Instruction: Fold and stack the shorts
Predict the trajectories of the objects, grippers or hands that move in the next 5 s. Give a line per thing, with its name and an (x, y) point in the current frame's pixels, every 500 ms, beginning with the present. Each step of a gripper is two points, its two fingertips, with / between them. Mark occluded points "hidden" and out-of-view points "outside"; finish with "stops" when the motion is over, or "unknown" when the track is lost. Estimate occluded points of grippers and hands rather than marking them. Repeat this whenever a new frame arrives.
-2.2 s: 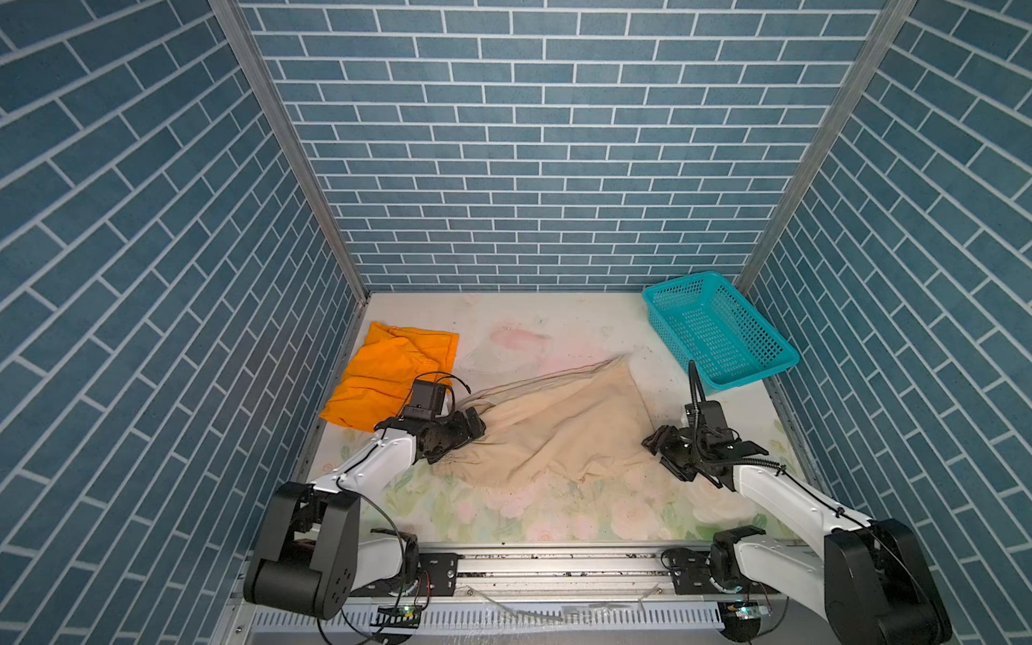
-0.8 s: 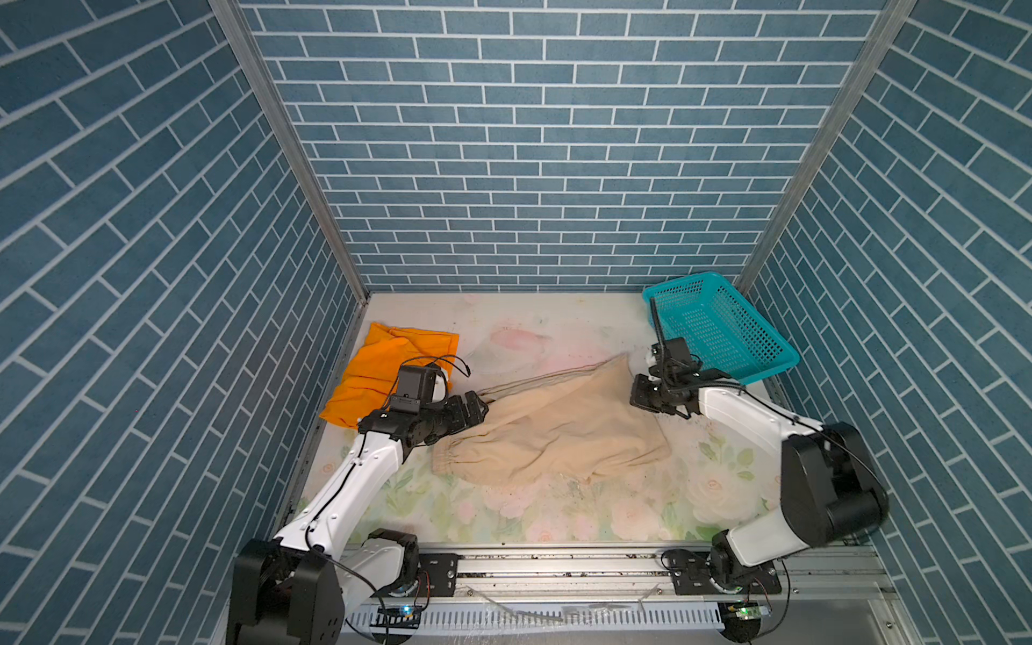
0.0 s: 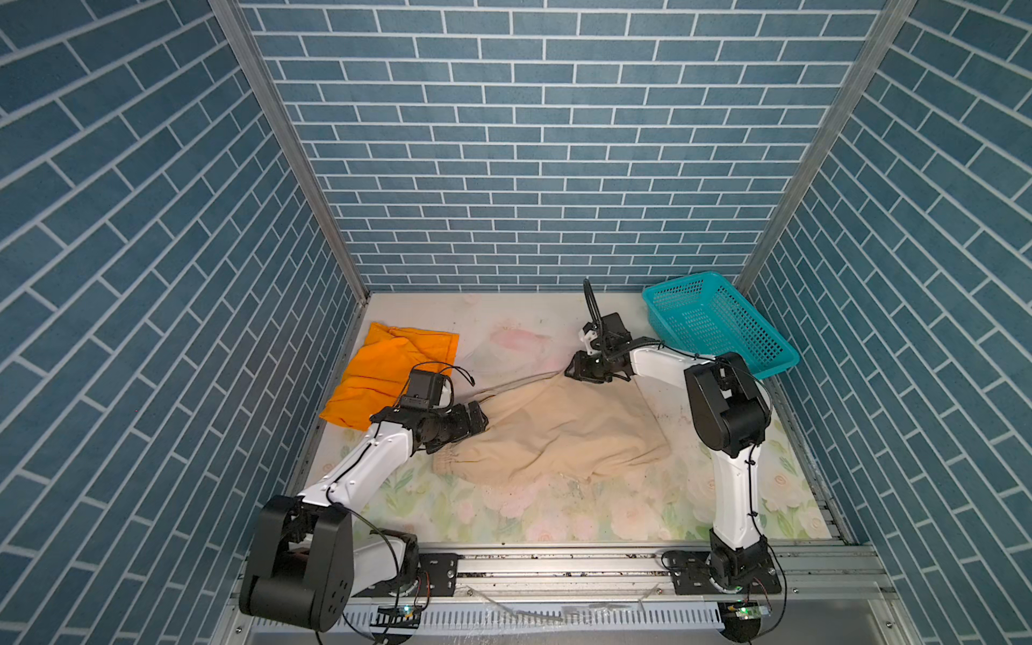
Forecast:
beige shorts: (563, 427) (563, 427) (563, 426) (568, 426) (589, 427) stops
robot's left gripper: (452, 436)/(487, 421) (444, 411)/(481, 398) (436, 421)/(474, 406) (433, 424)/(471, 409) (427, 418)/(467, 403) (384, 409)/(423, 386) (370, 409)/(409, 383) (375, 411)/(412, 385) (383, 422)/(418, 396) (426, 446)/(450, 416) (454, 450)/(471, 419)
robot's right gripper: (565, 374)/(575, 376) (627, 381)/(648, 385) (655, 452)/(679, 462) (661, 447)/(662, 447) (700, 434)/(707, 438) (596, 406)/(620, 396) (491, 490)/(503, 453) (489, 483)/(495, 448) (490, 467)/(490, 465) (490, 462)/(490, 460) (485, 458)/(486, 456)

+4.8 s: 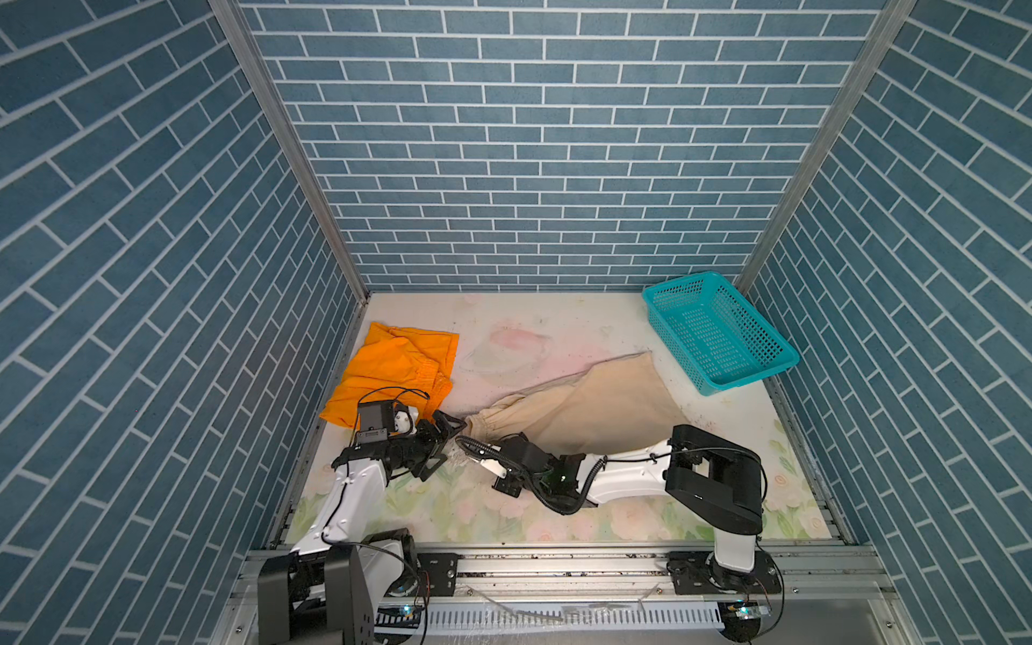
beige shorts: (590, 422) (589, 422) (559, 431) (529, 439) (543, 444) (555, 446) (566, 445) stops
robot's left gripper: (447, 456)/(466, 424) (464, 448)/(483, 420) (477, 430)/(479, 429) (435, 420)/(438, 417) (459, 408)/(463, 406) (533, 394)/(537, 394) (574, 400)/(578, 399) (588, 411)/(620, 409) (541, 398)/(585, 399) (490, 423)/(531, 415) (491, 425)/(532, 417)
robot's right gripper: (487, 459)/(488, 458) (482, 454)/(483, 453) (476, 460)/(482, 448) (512, 428)/(531, 405) (592, 459)/(613, 448) (611, 461)/(635, 452) (619, 471)/(644, 462) (623, 471)/(652, 462) (621, 450)/(651, 452) (598, 445)/(623, 451) (602, 455)/(626, 466)

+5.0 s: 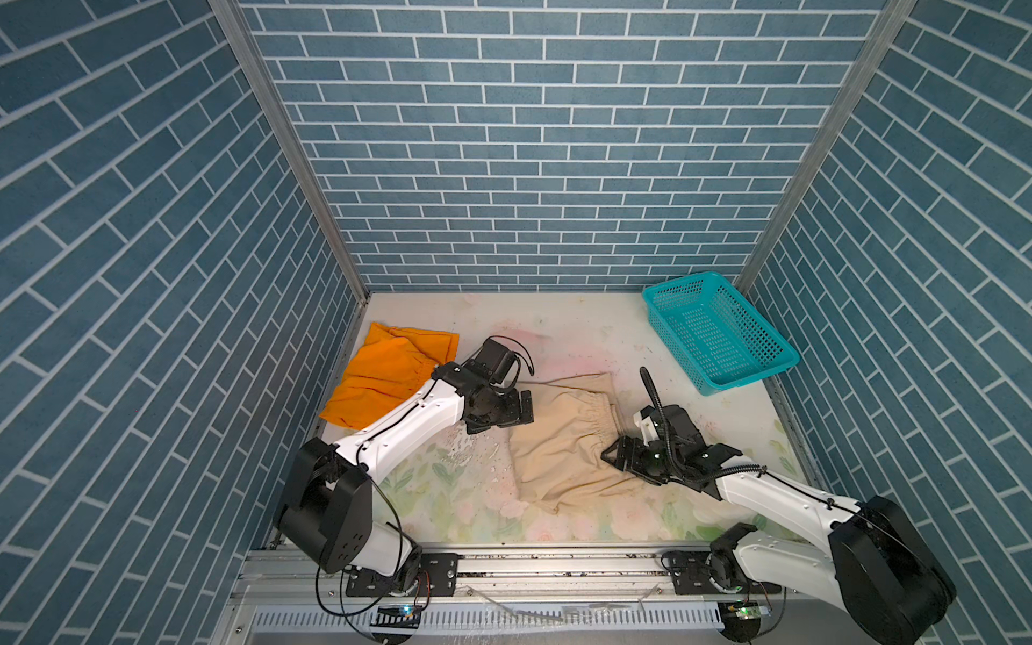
orange shorts: (392, 379) (392, 379) (392, 379) (392, 379) (392, 379) (392, 379) (392, 379) (392, 379) (393, 379) (439, 403) (467, 419)
robot's left gripper: (491, 425)/(532, 417) (493, 426)/(533, 418) (502, 421)/(540, 414) (527, 409)/(562, 405) (539, 395)/(574, 393) (527, 389)/(563, 389) (423, 389)/(465, 390) (410, 398)/(449, 392) (424, 399)/(460, 389) (484, 434)/(520, 423) (493, 419)/(531, 409)
robot's right gripper: (602, 455)/(626, 466) (598, 434)/(619, 444) (611, 424)/(613, 425) (621, 457)/(633, 461) (610, 440)/(626, 439) (606, 470)/(625, 468) (604, 439)/(625, 437) (601, 436)/(621, 435) (602, 435)/(622, 436) (629, 432)/(653, 436) (619, 438)/(643, 443)

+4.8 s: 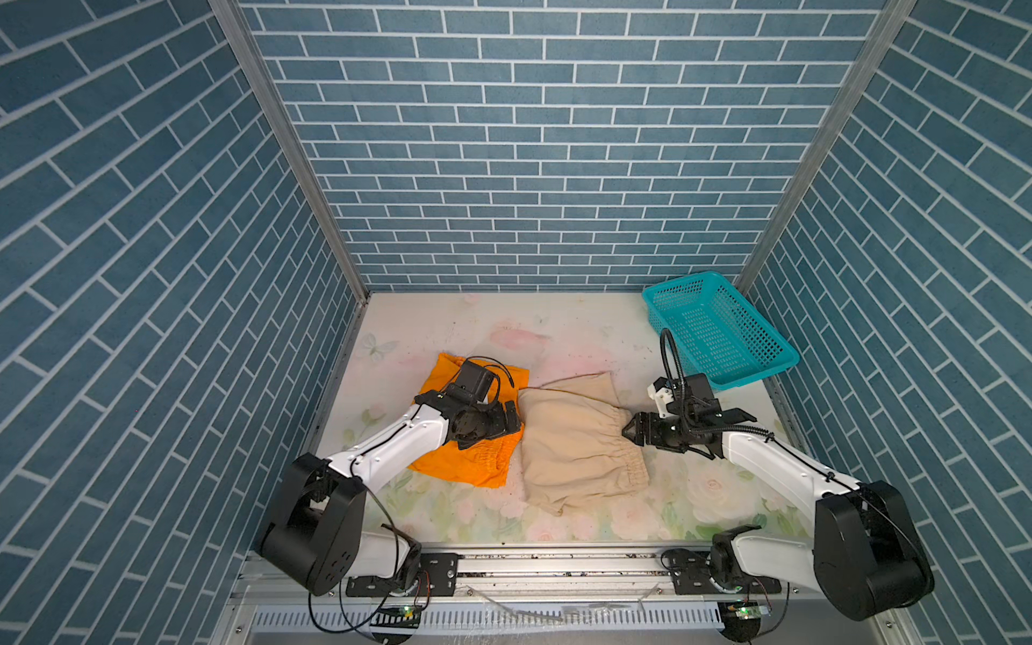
beige shorts: (576, 445) (577, 445) (578, 445) (581, 444) (550, 434) (487, 424) (451, 426) stops
robot's left gripper: (483, 436)/(520, 424) (515, 444)/(553, 440) (528, 454)/(565, 454) (561, 445)/(567, 445) (544, 422)/(546, 422) (450, 394)/(453, 395) (419, 413)/(433, 413) (390, 393)/(433, 386) (408, 395)/(444, 384) (379, 367)/(424, 354) (359, 418)/(410, 398)
robot's right gripper: (623, 433)/(648, 438) (617, 440)/(640, 445) (612, 437)/(630, 443) (615, 441)/(617, 443) (581, 428)/(584, 429) (501, 407)/(504, 407) (485, 423)/(502, 421) (501, 418)/(522, 412) (497, 417)/(508, 411) (496, 396)/(517, 383) (490, 490)/(502, 453)

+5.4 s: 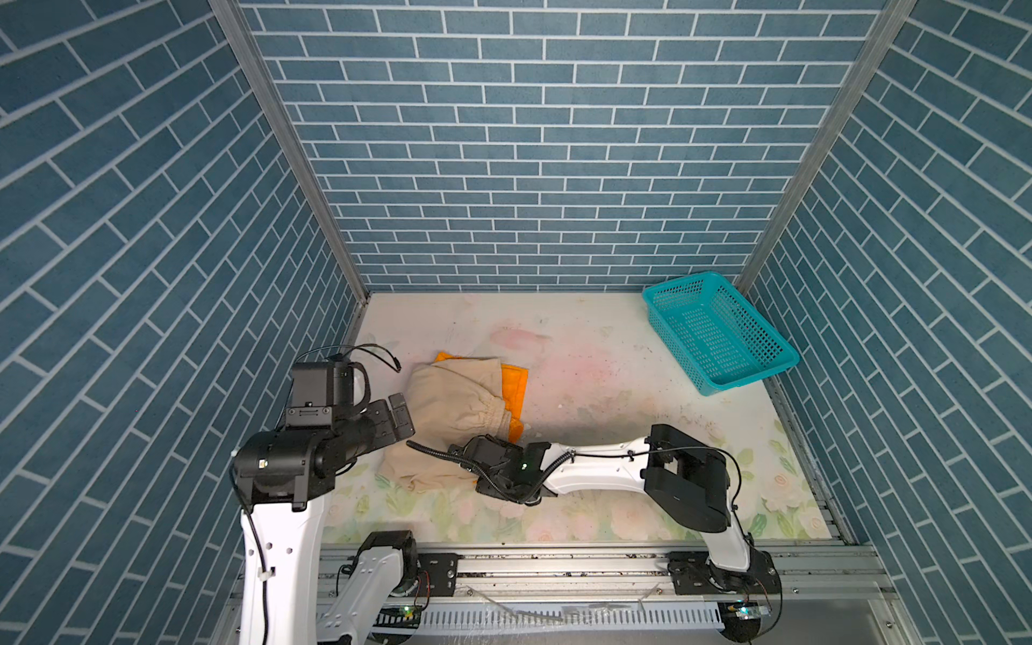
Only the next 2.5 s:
beige shorts: (448, 424) (424, 381) (413, 352) stops
orange shorts: (461, 418) (437, 377) (426, 350) stops
robot's left gripper: (354, 432)/(408, 413) (351, 436)/(406, 417) (346, 424)/(401, 405) (343, 416)/(390, 394) (366, 416)/(408, 401) (392, 389)/(431, 383)
robot's right gripper: (485, 478)/(495, 450) (442, 424)/(456, 403) (443, 403)/(466, 378) (631, 379)/(673, 373) (717, 409)/(763, 424) (691, 393)/(732, 400)

